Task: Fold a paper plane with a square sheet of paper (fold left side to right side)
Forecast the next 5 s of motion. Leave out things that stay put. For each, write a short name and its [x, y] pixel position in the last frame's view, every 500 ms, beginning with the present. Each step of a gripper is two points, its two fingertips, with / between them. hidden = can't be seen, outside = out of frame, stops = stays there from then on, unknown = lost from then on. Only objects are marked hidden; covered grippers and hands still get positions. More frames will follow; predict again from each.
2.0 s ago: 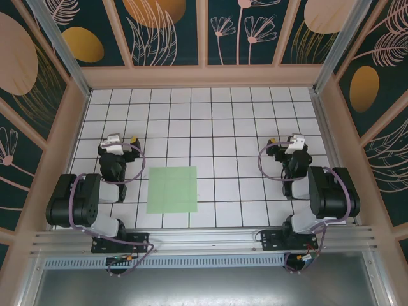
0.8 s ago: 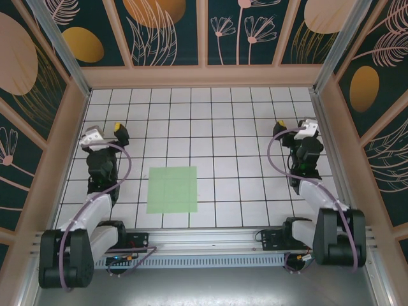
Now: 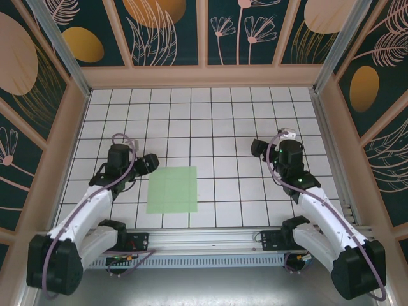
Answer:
green square paper sheet: [172, 190] [172, 190] [179, 184] [189, 173] [189, 173] [190, 172] [194, 169] [198, 164] [204, 158] stops
robot's left gripper: [143, 163]/[156, 159] [164, 174]/[177, 173] [175, 176]/[186, 177] [201, 151]/[211, 151] [202, 142]/[212, 142] [188, 170]/[195, 171] [190, 173]/[195, 174] [202, 162]/[206, 163] [203, 155]/[212, 157] [189, 154]/[197, 154] [187, 162]/[193, 162]
robot's right gripper: [257, 141]/[279, 145] [260, 140]/[282, 144] [261, 140]/[284, 144] [261, 140]/[283, 145] [255, 143]/[276, 147] [254, 143]/[276, 148] [256, 143]/[278, 148] [256, 143]/[278, 148] [245, 149]/[265, 153] [225, 140]/[245, 143] [219, 142]/[238, 144]

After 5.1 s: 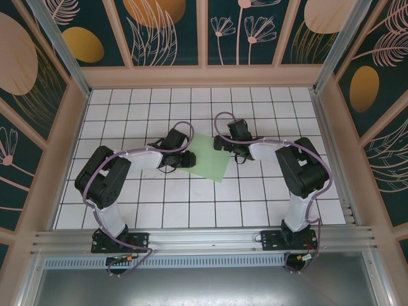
green square paper sheet: [206, 157] [205, 157] [204, 156] [208, 149] [213, 140] [218, 131] [215, 133] [212, 141] [206, 156] stops
robot's left gripper: [187, 162]/[193, 162] [188, 161]/[193, 161] [188, 162]/[194, 162] [183, 147]/[193, 146] [176, 125]/[188, 129] [188, 120]/[193, 131] [191, 127]/[191, 129] [190, 137]/[190, 137] [187, 151]/[187, 151] [186, 151]/[186, 151] [188, 149]/[191, 148]
robot's right gripper: [218, 143]/[238, 145] [210, 146]/[229, 147] [206, 152]/[217, 152] [209, 148]/[215, 148] [222, 131]/[226, 130] [219, 131]/[221, 127] [219, 131]/[222, 126] [228, 124]/[244, 119] [232, 140]/[244, 141] [221, 154]/[224, 154] [218, 154]/[220, 155]

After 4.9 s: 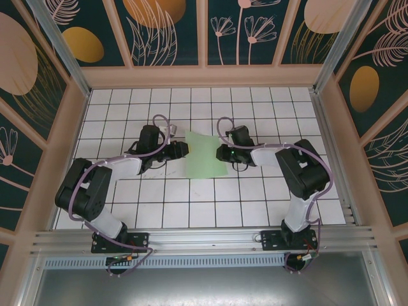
robot's left gripper: [187, 149]/[190, 149] [193, 146]/[197, 144] [200, 145]/[203, 143] [202, 144]/[202, 144] [202, 145]/[203, 145] [202, 145]/[203, 145] [194, 141]/[199, 140] [197, 147]/[204, 145] [200, 150]/[206, 148] stops
robot's right gripper: [218, 154]/[220, 155] [217, 154]/[220, 155] [217, 146]/[223, 148] [210, 144]/[215, 148] [205, 149]/[208, 151] [205, 149]/[205, 150] [213, 148]/[213, 148] [218, 152]/[218, 152] [219, 153]/[220, 153] [228, 146]/[235, 148] [239, 144]/[249, 149]

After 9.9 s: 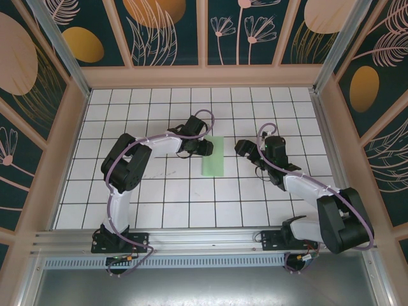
robot's left gripper: [201, 149]/[209, 150] [201, 149]/[209, 150] [201, 149]/[209, 150] [201, 149]/[209, 150] [196, 141]/[207, 142] [198, 142]/[209, 143] [198, 148]/[208, 149] stops
robot's right gripper: [238, 144]/[252, 152] [233, 150]/[241, 154] [221, 154]/[223, 155] [221, 157]/[222, 158] [221, 157]/[222, 158] [221, 157]/[222, 158] [220, 157]/[222, 158] [220, 151]/[224, 152] [229, 146]/[236, 148] [235, 146]/[241, 149] [235, 147]/[242, 150]

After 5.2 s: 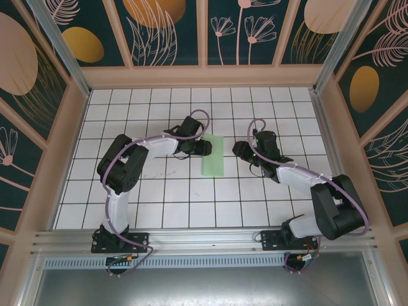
robot's left gripper: [199, 150]/[209, 151] [199, 150]/[208, 151] [199, 150]/[208, 151] [199, 150]/[208, 151] [199, 150]/[208, 151] [199, 150]/[208, 151] [199, 150]/[208, 151] [198, 149]/[209, 150] [200, 141]/[207, 141] [206, 151]/[211, 151] [202, 154]/[207, 154]
robot's right gripper: [235, 147]/[242, 150] [235, 147]/[242, 150] [235, 147]/[242, 150] [235, 147]/[241, 150] [225, 154]/[228, 154] [219, 154]/[220, 154] stops

